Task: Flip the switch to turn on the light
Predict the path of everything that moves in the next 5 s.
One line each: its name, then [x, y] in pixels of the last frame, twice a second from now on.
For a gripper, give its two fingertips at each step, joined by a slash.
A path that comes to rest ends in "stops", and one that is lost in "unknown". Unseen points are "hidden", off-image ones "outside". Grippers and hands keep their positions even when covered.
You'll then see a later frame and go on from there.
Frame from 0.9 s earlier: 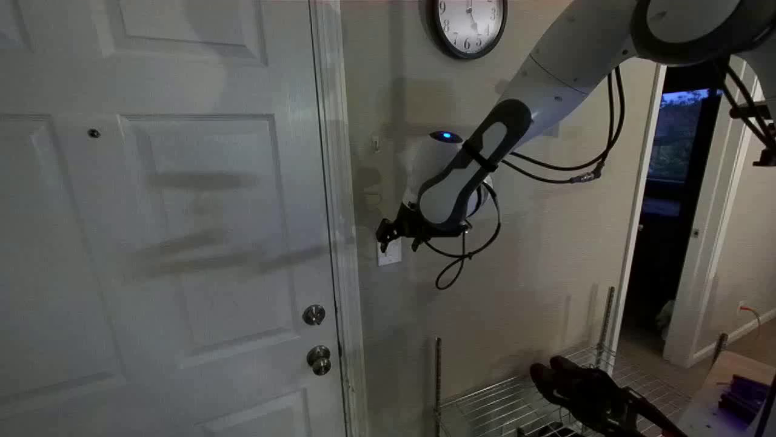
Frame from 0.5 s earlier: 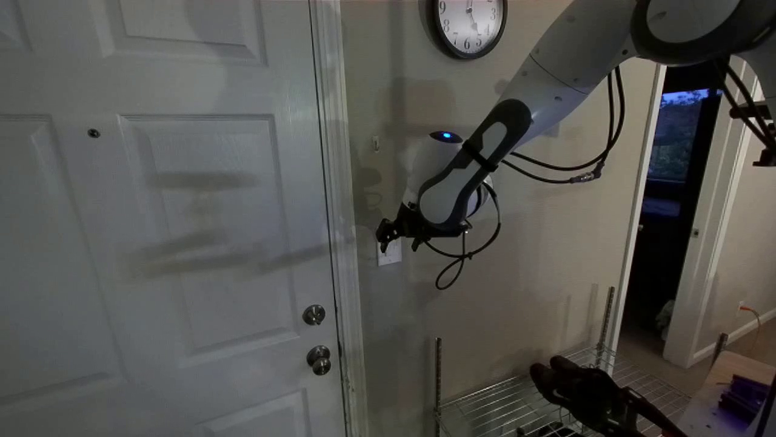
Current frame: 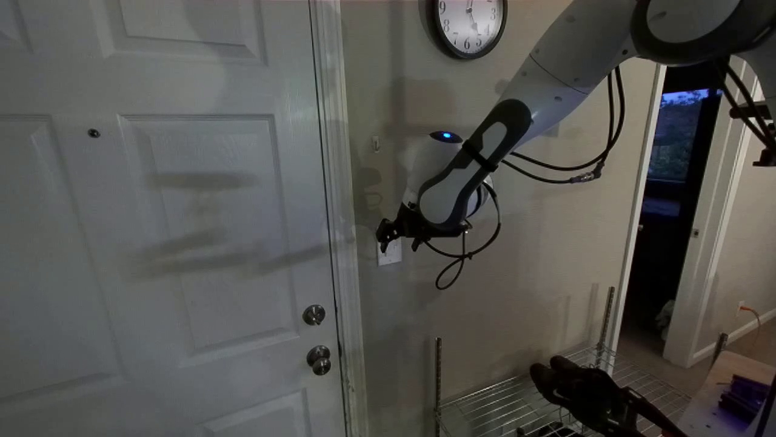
gripper: [412, 249]/[384, 250] [412, 249]/[384, 250] [412, 249]/[384, 250] [412, 249]/[384, 250] [412, 249]/[384, 250] [406, 254]/[377, 255] [412, 261]/[383, 264] [420, 258]/[391, 261] [407, 268]/[388, 271] [401, 268]/[398, 268] [405, 258]/[404, 258]

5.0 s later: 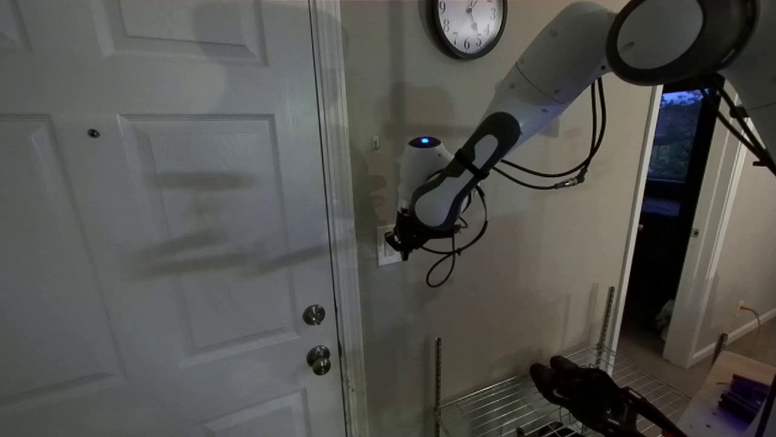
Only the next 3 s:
gripper: [405, 258]/[404, 258] [404, 254]/[403, 254] [401, 249]/[400, 249] [395, 243]/[395, 243] [395, 242]/[394, 242] [392, 242]/[392, 242] [389, 224]/[389, 224]

